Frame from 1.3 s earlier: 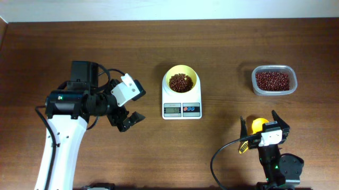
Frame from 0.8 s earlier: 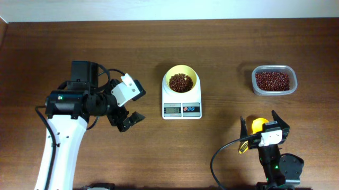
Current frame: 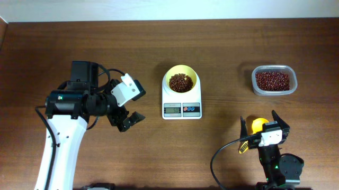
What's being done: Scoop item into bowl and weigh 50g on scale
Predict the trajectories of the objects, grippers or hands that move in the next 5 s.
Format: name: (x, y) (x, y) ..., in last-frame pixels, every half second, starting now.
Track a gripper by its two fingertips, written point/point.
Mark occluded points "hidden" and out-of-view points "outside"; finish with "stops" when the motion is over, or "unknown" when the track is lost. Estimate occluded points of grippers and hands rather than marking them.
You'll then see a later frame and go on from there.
robot's left gripper: (131, 94)/(144, 118) (133, 94)/(147, 120) (128, 117)/(152, 138) (119, 113)/(145, 127) (106, 113)/(134, 119) (108, 115)/(134, 119) (104, 115)/(131, 117) (102, 115)/(129, 117) stops

